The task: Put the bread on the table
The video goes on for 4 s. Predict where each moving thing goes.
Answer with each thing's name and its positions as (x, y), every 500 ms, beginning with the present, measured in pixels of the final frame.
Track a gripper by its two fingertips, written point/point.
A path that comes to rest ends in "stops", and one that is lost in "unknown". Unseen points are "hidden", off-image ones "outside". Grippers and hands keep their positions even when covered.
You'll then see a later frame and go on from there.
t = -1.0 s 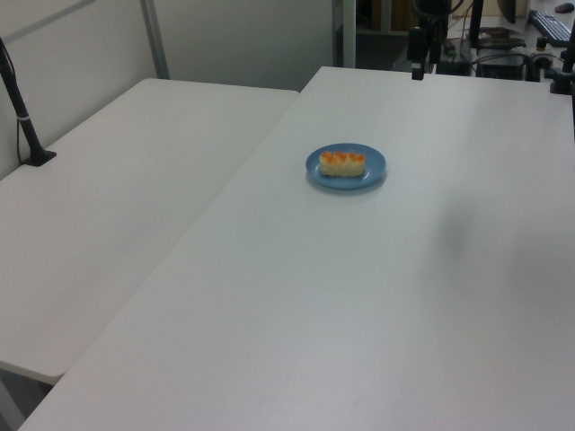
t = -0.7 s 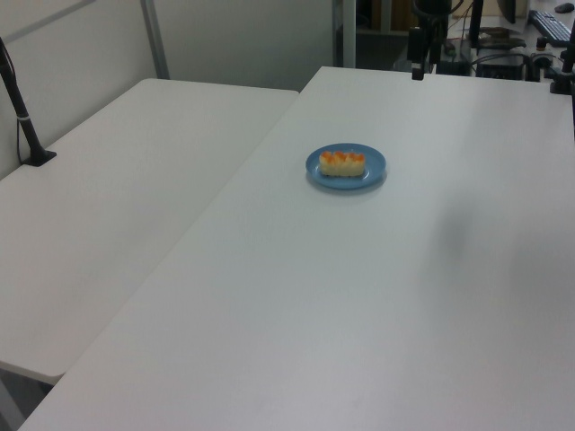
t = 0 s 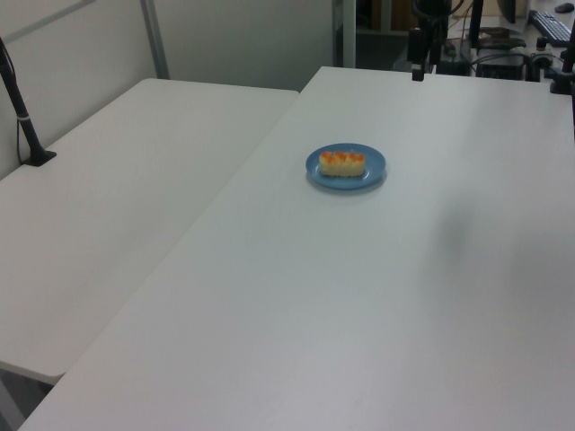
bread loaf with orange top: (342, 163) (342, 163) (342, 163) (342, 163) (340, 163) (334, 153) (339, 194) (349, 233) (349, 233)
gripper: (434, 65)/(418, 81) (425, 65)/(411, 81) (382, 92)/(370, 108) (352, 137)/(341, 156) (345, 159)/(336, 176) (330, 137)/(325, 144) (341, 194)/(336, 206) (350, 209)/(341, 230) (374, 142)/(358, 160)

